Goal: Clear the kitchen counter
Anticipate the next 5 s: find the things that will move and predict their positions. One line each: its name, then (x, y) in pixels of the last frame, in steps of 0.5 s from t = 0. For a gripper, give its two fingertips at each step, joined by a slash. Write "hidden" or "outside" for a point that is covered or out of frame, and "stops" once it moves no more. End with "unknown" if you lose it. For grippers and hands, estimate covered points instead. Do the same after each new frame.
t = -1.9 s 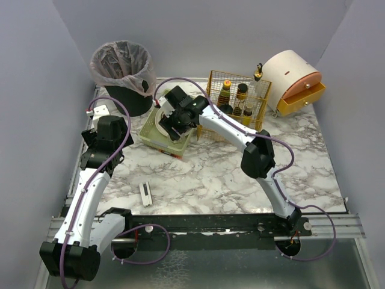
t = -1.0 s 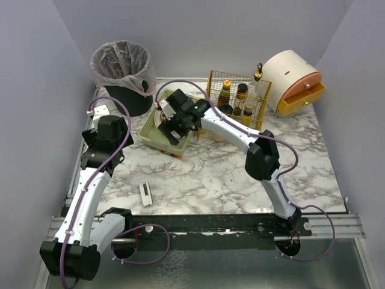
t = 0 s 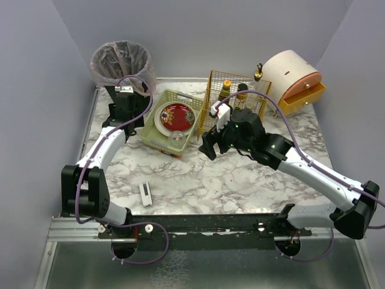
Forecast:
tall clear glass: (127, 138) (127, 138) (127, 138) (125, 134) hidden (146, 104) (161, 94) (169, 91) (170, 92) stops
robot's left gripper: (120, 122)/(136, 120) (123, 125)/(133, 124) (128, 126)/(131, 125) (128, 125)/(128, 125) (126, 117)/(126, 117) (138, 101)/(139, 101) (154, 85)/(154, 85) (159, 86)/(159, 86) (161, 88)/(161, 88) stops
robot's right gripper: (199, 148)/(213, 134) (210, 150)/(222, 138) (223, 152)/(236, 141) (229, 149)/(245, 139) (221, 147)/(238, 138) (199, 133)/(215, 129) (192, 97)/(199, 95) (188, 98)/(188, 96) (185, 96)/(184, 94) (182, 97)/(183, 95) (180, 97)/(178, 97)

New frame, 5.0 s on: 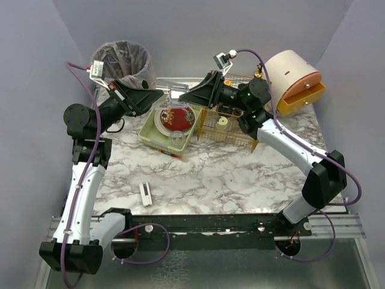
tall clear glass: (171, 95) (182, 96) (210, 101) (217, 107) (183, 107) (167, 120) (161, 125) (157, 128) stops
robot's left gripper: (162, 90)/(162, 90) (157, 94)/(167, 93) (129, 116)/(149, 111) (116, 136)/(138, 130) (104, 144)/(127, 136) (100, 144)/(123, 135) stops
robot's right gripper: (180, 97)/(178, 97) (186, 100)/(193, 97) (209, 105)/(223, 99) (215, 110)/(230, 103) (183, 109)/(196, 101) (165, 122)/(176, 112) (160, 128)/(169, 117) (157, 133)/(165, 121) (153, 137)/(160, 124) (151, 138)/(159, 123) (150, 139)/(159, 125)

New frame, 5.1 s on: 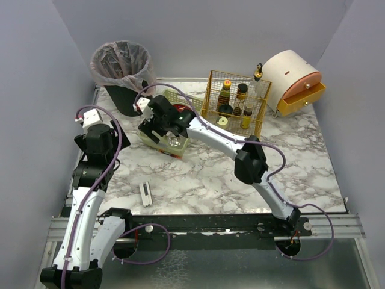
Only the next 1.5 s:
robot's right gripper: (150, 138)/(159, 123) (155, 127)/(167, 110) (202, 137)/(217, 127) (248, 137)/(268, 135)

